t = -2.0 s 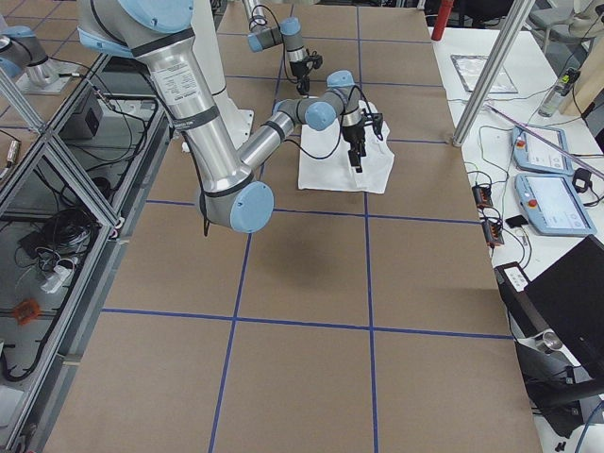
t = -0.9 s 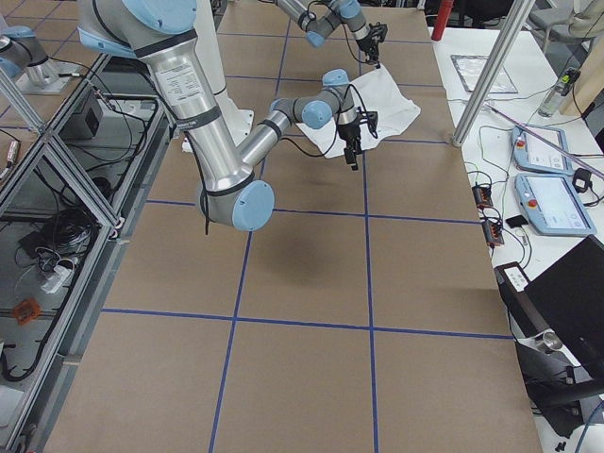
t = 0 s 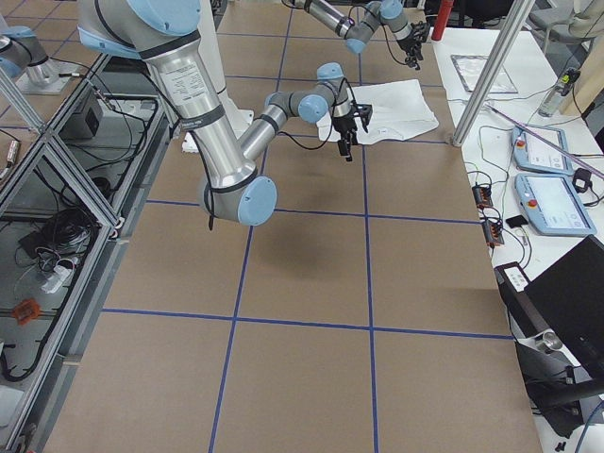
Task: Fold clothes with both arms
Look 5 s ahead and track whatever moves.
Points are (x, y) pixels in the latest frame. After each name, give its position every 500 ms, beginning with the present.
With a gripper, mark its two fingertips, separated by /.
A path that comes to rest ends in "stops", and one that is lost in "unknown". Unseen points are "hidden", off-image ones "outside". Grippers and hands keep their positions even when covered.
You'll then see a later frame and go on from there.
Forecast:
white shirt: (377, 112) (377, 112) (377, 112) (377, 112) (377, 112) (377, 112) (377, 112) (372, 116) (363, 122) (354, 126) (345, 130)
robot's left gripper: (420, 62)/(418, 69) (414, 49)/(408, 62) (411, 47)/(405, 60) (409, 47)/(403, 60) stops
robot's right gripper: (355, 145)/(349, 160) (342, 132)/(330, 146) (339, 126)/(327, 137) (332, 130)/(320, 140) (329, 133)/(320, 141) (327, 134)/(320, 141) (325, 138)/(322, 141) (323, 138)/(322, 139) (304, 140)/(304, 141) (284, 143)/(283, 143) (292, 133)/(285, 141)

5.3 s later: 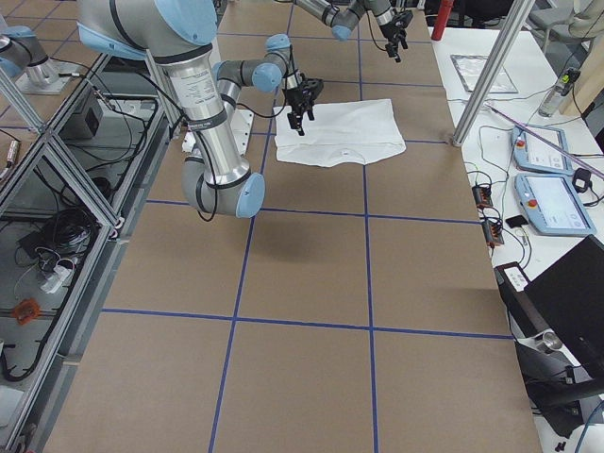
robot's right gripper: (312, 122)/(303, 135) (333, 116)/(326, 129) (340, 117)/(335, 127) (336, 124)/(334, 130) (335, 125)/(335, 125) (335, 138)/(335, 138) (338, 151)/(338, 151) (337, 134)/(334, 144) (311, 125)/(306, 141) (299, 141)/(295, 156) (294, 155)/(289, 167)

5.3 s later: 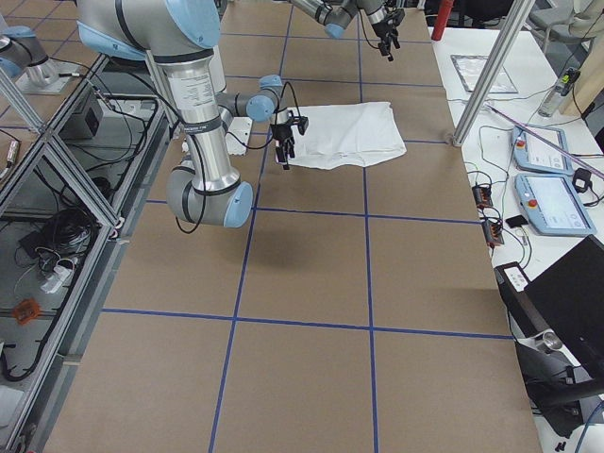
robot's left gripper: (398, 50)/(391, 61) (388, 54)/(382, 64) (348, 66)/(343, 72) (314, 85)/(311, 90) (295, 96)/(293, 103) (286, 104)/(285, 109) (281, 108)/(280, 112) (277, 110)/(276, 114) stops
robot's right gripper: (292, 158)/(287, 169) (293, 139)/(288, 153) (293, 139)/(289, 157) (295, 142)/(291, 160) (295, 142)/(291, 161) (296, 143)/(291, 161) (296, 143)/(291, 162) (296, 143)/(291, 162) (296, 143)/(291, 162) (296, 143)/(289, 161) (290, 148)/(278, 160)

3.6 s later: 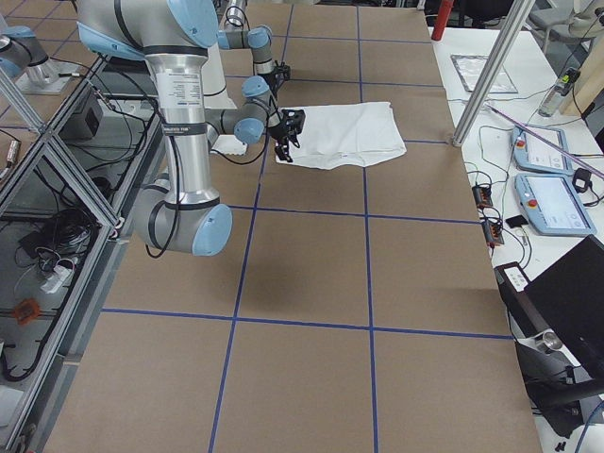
robot's right gripper: (296, 143)/(291, 162) (296, 143)/(291, 161) (296, 144)/(287, 162) (288, 147)/(277, 156) (284, 148)/(273, 156) (285, 153)/(273, 162) (286, 155)/(274, 164) (285, 157)/(274, 165) (286, 156)/(275, 164) (285, 156)/(275, 163) (282, 159)/(281, 159)

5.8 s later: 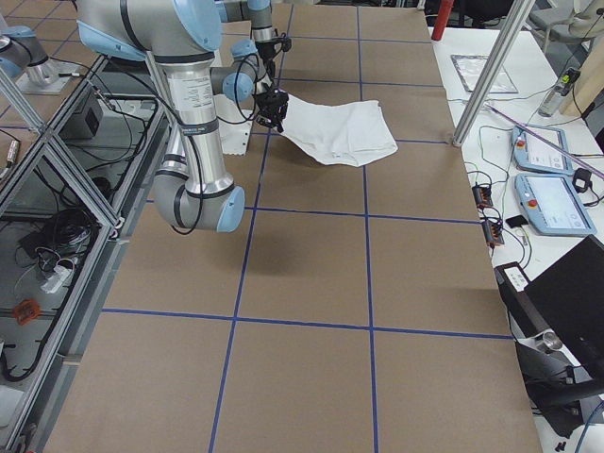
white shirt: (335, 129) (322, 130) (320, 133) (326, 137) (333, 135) (336, 136) stops
robot's left gripper: (273, 91)/(273, 91) (275, 65)/(275, 65) (289, 72)/(289, 72) (326, 87)/(326, 87) (352, 95)/(352, 95) (363, 104)/(363, 104) (364, 108)/(364, 108) (370, 93)/(366, 101) (374, 81)/(368, 90) stops
robot's right gripper: (282, 133)/(281, 134) (271, 111)/(270, 111) (291, 112)/(290, 113) (326, 120)/(325, 121) (352, 124)/(351, 124) (362, 141)/(362, 142) (363, 147)/(362, 147) (366, 134)/(358, 143) (357, 120)/(346, 135) (363, 127)/(349, 141) (367, 136)/(354, 148)

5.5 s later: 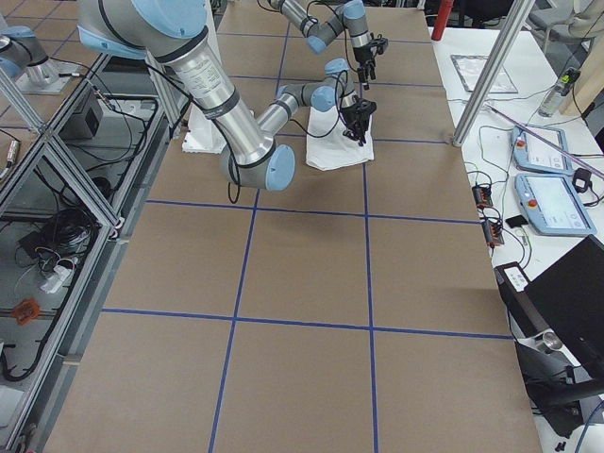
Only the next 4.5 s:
robot's left gripper: (373, 80)/(367, 90) (374, 80)/(367, 90) (372, 80)/(367, 89) (363, 91)/(358, 101) (349, 108)/(344, 119) (349, 112)/(345, 125) (362, 100)/(360, 114) (372, 84)/(369, 98) (370, 56)/(363, 68) (364, 12)/(355, 23)
robot's right gripper: (365, 143)/(360, 147) (369, 155)/(369, 155) (376, 146)/(370, 152) (380, 136)/(370, 150) (378, 140)/(370, 157) (377, 143)/(370, 160) (376, 144)/(369, 160) (374, 145)/(367, 161) (381, 161)/(376, 178) (386, 221)/(388, 245)

